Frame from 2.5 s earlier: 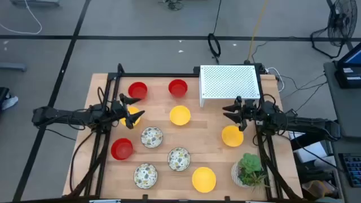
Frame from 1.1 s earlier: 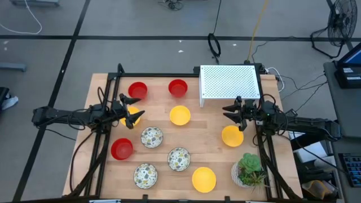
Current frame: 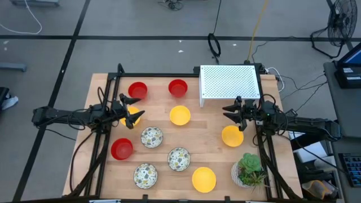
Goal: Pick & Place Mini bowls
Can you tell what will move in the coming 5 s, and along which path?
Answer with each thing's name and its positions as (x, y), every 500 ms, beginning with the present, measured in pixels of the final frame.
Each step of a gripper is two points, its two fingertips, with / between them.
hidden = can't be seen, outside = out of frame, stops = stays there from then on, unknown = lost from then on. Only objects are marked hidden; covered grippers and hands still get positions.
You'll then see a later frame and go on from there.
robot's right gripper: (224, 114)/(223, 109) (224, 114)/(223, 109) (224, 114)/(223, 109) (224, 114)/(223, 109) (224, 114)/(223, 109) (225, 111)/(224, 107) (226, 111)/(225, 106) (225, 110)/(224, 106) (217, 110)/(218, 106) (223, 126)/(225, 122) (229, 142)/(232, 138)

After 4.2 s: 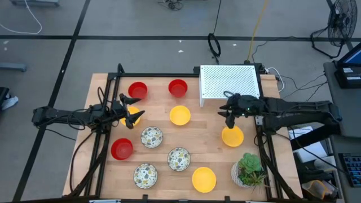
yellow mini bowl: (232, 136) (232, 136) (232, 136) (233, 136) (233, 133) (229, 131) (219, 131) (209, 129) hidden hidden hidden
robot's right gripper: (218, 113)/(220, 109) (230, 134)/(233, 130) (226, 147)/(227, 143) (224, 145)/(225, 140) (224, 143)/(225, 140) (225, 141)/(225, 141) (219, 140)/(219, 140) (212, 127)/(212, 127) (227, 91)/(227, 91) (240, 80)/(240, 80) (242, 78)/(242, 78)

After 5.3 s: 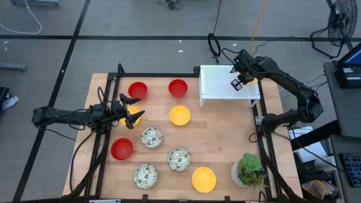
yellow mini bowl: (180, 115) (180, 115) (180, 115) (180, 115) (180, 115) (180, 115) (181, 114) (183, 112) (186, 109) (191, 103) (233, 75)
robot's right gripper: (242, 78)/(244, 77) (236, 76)/(239, 73) (207, 111)/(207, 107) (193, 133)/(192, 127) (184, 128)/(183, 123) (181, 126)/(182, 122) (183, 123)/(183, 118) (186, 122)/(186, 118) (183, 122)/(183, 122) (189, 112)/(189, 112) (229, 77)/(229, 77)

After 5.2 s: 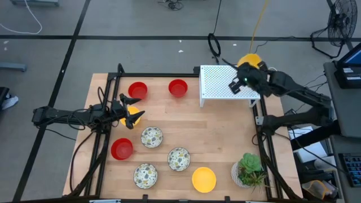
yellow mini bowl: (204, 179) (204, 179) (204, 179) (204, 179) (204, 179) (204, 179) (204, 179) (204, 179) (204, 179) (204, 175) (204, 170)
robot's right gripper: (240, 73)/(240, 73) (247, 72)/(247, 72) (246, 73)/(246, 73) (240, 73)/(240, 73) (239, 73)/(242, 71) (235, 76)/(239, 74) (206, 122)/(207, 118) (206, 155)/(205, 150) (204, 172)/(203, 167) (204, 172)/(203, 167) (202, 167)/(202, 166)

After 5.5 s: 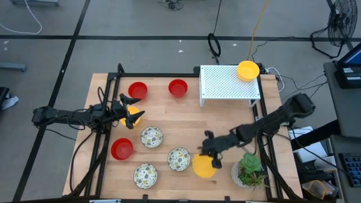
yellow mini bowl: (205, 165) (212, 109) (233, 72) (239, 65) (241, 63) (242, 64) (243, 66) (244, 69) (245, 70) stops
robot's right gripper: (199, 155)/(199, 154) (212, 97)/(212, 97) (242, 66)/(242, 66) (250, 59)/(250, 59) (252, 59)/(252, 59) (254, 57)/(254, 57) (255, 61)/(255, 61) (255, 64)/(255, 64) (255, 65)/(255, 65) (253, 65)/(257, 64) (229, 64)/(233, 63)

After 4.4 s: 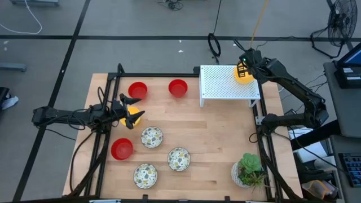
robot's left gripper: (142, 100)/(145, 111) (142, 100)/(145, 111) (142, 100)/(145, 111) (142, 99)/(145, 111) (140, 97)/(141, 107) (140, 98)/(141, 108) (140, 99)/(140, 109) (142, 97)/(144, 105) (144, 109)/(150, 117) (129, 120)/(136, 128) (128, 121)/(135, 131)
robot's right gripper: (254, 65)/(257, 65) (239, 62)/(244, 61) (204, 88)/(205, 85) (199, 109)/(198, 106) (202, 113)/(202, 109) stops

